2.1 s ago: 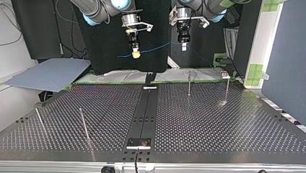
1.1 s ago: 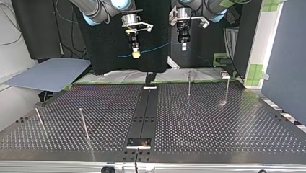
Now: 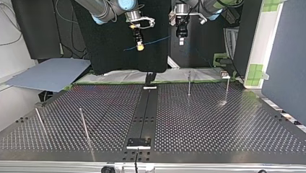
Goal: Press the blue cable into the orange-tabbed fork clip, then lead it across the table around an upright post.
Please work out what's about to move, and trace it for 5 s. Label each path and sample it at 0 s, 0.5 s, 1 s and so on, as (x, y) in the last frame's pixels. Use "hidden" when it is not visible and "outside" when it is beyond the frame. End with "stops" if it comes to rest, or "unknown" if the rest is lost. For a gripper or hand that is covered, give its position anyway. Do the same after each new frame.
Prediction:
blue cable: (175, 37) (175, 37) (176, 37) (177, 39) (176, 45) (179, 49) (179, 55) (177, 58) (175, 61) (175, 64) (176, 65)
robot's left gripper: (182, 44) (182, 44) (182, 44) (189, 42) (195, 49) (199, 55) (203, 59) (198, 66) (194, 67) (195, 72) (198, 74)
robot's right gripper: (140, 47) (140, 47) (141, 47) (143, 53) (143, 60) (146, 59) (142, 65) stops

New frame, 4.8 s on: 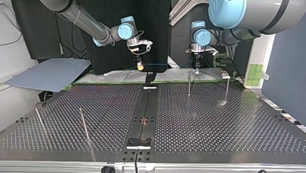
robot's left gripper: (197, 74) (200, 75) (200, 77) (201, 77) (201, 78) (202, 78) (200, 76) (201, 74) (200, 75) (201, 75) (200, 77)
robot's right gripper: (141, 67) (141, 69) (139, 70) (139, 70) (139, 70) (138, 70) (137, 69) (138, 69) (137, 70) (138, 72) (138, 74)

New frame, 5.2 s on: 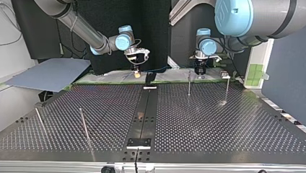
blue cable: (175, 66) (174, 67) (174, 68) (173, 71) (171, 73) (171, 73) (171, 70) stops
robot's left gripper: (200, 79) (200, 81) (200, 83) (198, 84) (200, 85) (200, 84) (198, 73) (196, 68) (196, 63) (193, 63) (193, 70)
robot's right gripper: (138, 74) (138, 75) (136, 76) (134, 77) (132, 79) stops

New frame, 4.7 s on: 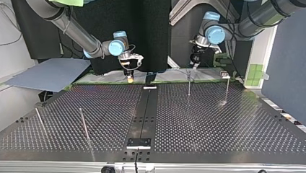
robot's left gripper: (194, 67) (194, 70) (194, 66) (192, 64) (193, 64) (193, 63) (190, 63) (186, 65) (185, 67) (181, 70) (180, 66)

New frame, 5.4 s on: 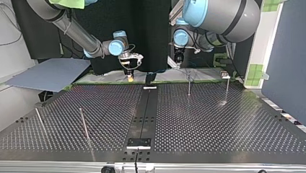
blue cable: (179, 70) (179, 70) (179, 70) (179, 71) (179, 71) (179, 71) (179, 71) (179, 72) (176, 74) (174, 78) (172, 83)
robot's left gripper: (179, 66) (177, 61) (174, 68) (174, 69) (175, 74) (176, 74) (176, 74) (176, 74) (174, 75) (170, 81) (169, 89)
robot's right gripper: (131, 78) (131, 78) (131, 78) (131, 78) (131, 78) (131, 78) (131, 78) (131, 77) (129, 80) (125, 89) (125, 92)

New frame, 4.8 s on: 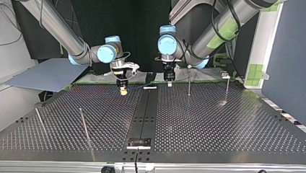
blue cable: (172, 82) (171, 85) (170, 88) (168, 92) (168, 98) (165, 104) (162, 111) (156, 118) (149, 123) (143, 130) (137, 132)
robot's left gripper: (170, 86) (168, 91) (167, 94) (168, 98) (167, 105) (165, 111) (163, 118) (159, 125) (150, 133) (143, 139) (137, 141)
robot's right gripper: (125, 91) (125, 96) (123, 102) (122, 105) (121, 109) (117, 114) (111, 120) (101, 125) (86, 128) (74, 128) (63, 129)

